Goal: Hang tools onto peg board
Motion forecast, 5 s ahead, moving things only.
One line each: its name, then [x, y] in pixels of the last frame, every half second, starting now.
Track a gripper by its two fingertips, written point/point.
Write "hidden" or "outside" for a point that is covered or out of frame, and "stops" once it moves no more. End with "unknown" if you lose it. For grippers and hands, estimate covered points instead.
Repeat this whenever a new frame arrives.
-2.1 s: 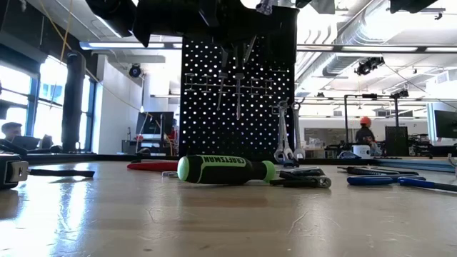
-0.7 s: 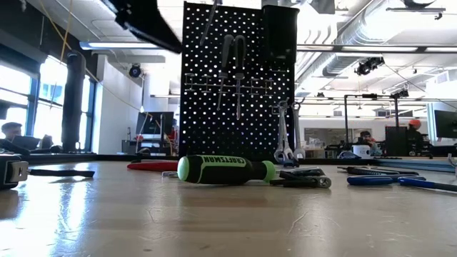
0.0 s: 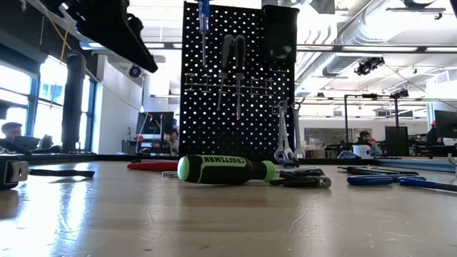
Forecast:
blue-handled screwdriver: [204, 26] [206, 39] [206, 55] [206, 63] [208, 67] [209, 62] [209, 55] [209, 51] [209, 56] stops
robot's left gripper: [159, 60]/[153, 56] [150, 66]/[142, 63] [140, 61]/[130, 57] stops
robot's right gripper: outside [200, 8]/[202, 9] [198, 27]/[200, 28] [196, 40]/[198, 41] [196, 42]/[199, 43] [197, 33]/[199, 34] [199, 17]/[201, 19] [202, 22]/[204, 25] [201, 31]/[204, 33] [199, 28]/[201, 30] [199, 27]/[201, 29]

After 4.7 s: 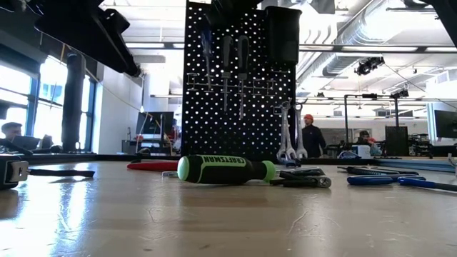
robot's left gripper: [138, 61]/[129, 58] [138, 61]/[129, 58] [138, 61]/[129, 58] [138, 61]/[129, 58] [138, 61]/[129, 58] [138, 61]/[129, 57] [139, 53]/[127, 44] [145, 69]/[132, 63] [162, 103]/[151, 103] [178, 104]/[170, 103] [179, 104]/[171, 105]
robot's right gripper: [198, 27]/[200, 29] [198, 27]/[200, 29] [200, 32]/[203, 34] [202, 33]/[204, 35] [200, 31]/[204, 34] [196, 19]/[201, 22] outside outside/[249, 7] [265, 107]/[239, 111] [251, 139]/[228, 141] [246, 188]/[231, 185]

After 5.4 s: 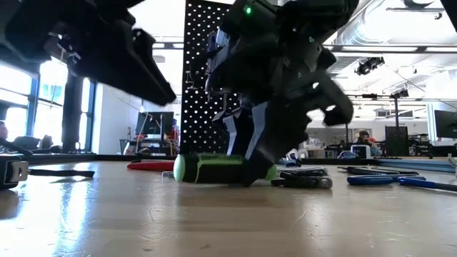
green and black screwdriver: [241, 170] [236, 56] [273, 0] hidden hidden hidden hidden hidden hidden hidden [197, 1]
robot's left gripper: [178, 87]/[172, 89] [179, 6]/[176, 2] outside outside outside outside outside outside outside outside outside
robot's right gripper: [244, 178]/[232, 177] [234, 58]/[223, 64] outside outside outside outside outside outside outside outside outside

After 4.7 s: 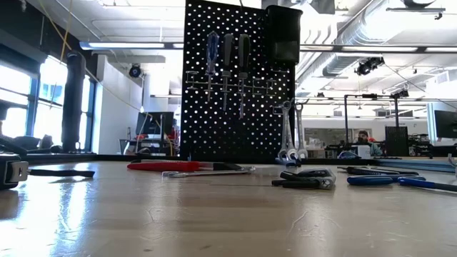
green and black screwdriver: hidden [197, 1] [198, 18] [198, 35] [197, 53] [195, 62] [193, 67] stops
robot's left gripper: outside outside outside outside [203, 23]/[207, 21] [200, 33]/[206, 30] [197, 24]/[204, 19] [184, 10]/[188, 1] [182, 8]/outside [179, 20]/[175, 7] [173, 74]/[170, 67]
robot's right gripper: outside outside outside outside outside outside/[280, 5] [295, 8]/[289, 18] [311, 24]/[304, 33] [335, 19]/[322, 32] [349, 48]/[333, 58] [307, 86]/[299, 93]

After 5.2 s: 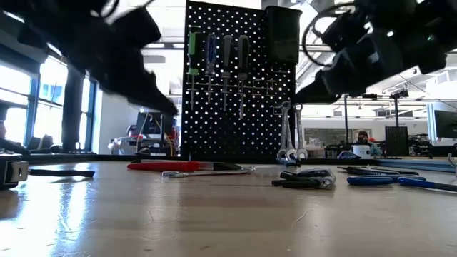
silver wrench: [209, 173] [209, 173] [221, 173] [233, 173] [255, 173] [255, 171] [253, 166] stops
robot's left gripper: [180, 103]/[176, 98] [177, 167]/[176, 169] [178, 179]/[178, 180] [183, 175]/[182, 177] [187, 171]/[187, 172] [198, 161]/[198, 162] [221, 133]/[221, 134] [233, 122]/[232, 129] [241, 125]/[238, 131] [247, 149]/[243, 154] [244, 177]/[241, 182]
robot's right gripper: [300, 93]/[292, 99] [265, 141]/[261, 141] [251, 185]/[248, 183] [260, 184]/[260, 184] [277, 143]/[277, 143] [297, 161]/[297, 161] [301, 183]/[301, 183] [300, 183]/[300, 183] [300, 183]/[300, 183] [297, 181]/[297, 181] [296, 180]/[296, 180]

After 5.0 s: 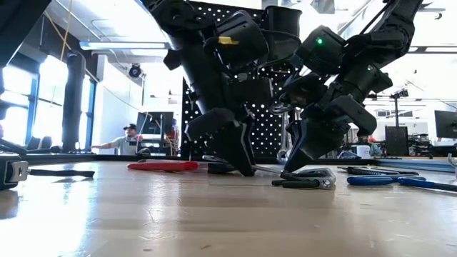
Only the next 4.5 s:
silver wrench: [251, 166] [251, 166] [243, 158] [255, 108] [261, 44] [274, 13] [274, 1] hidden hidden hidden
robot's left gripper: [244, 177]/[241, 182] [236, 177]/[235, 178] [238, 156]/[237, 157] [252, 105]/[252, 105] [263, 43]/[263, 43] [284, 9]/[284, 9] outside outside outside outside
robot's right gripper: [296, 180]/[296, 180] [295, 178]/[295, 178] [305, 135]/[305, 135] [330, 78]/[330, 78] [327, 50]/[326, 55] [316, 16]/[316, 24] outside outside outside outside

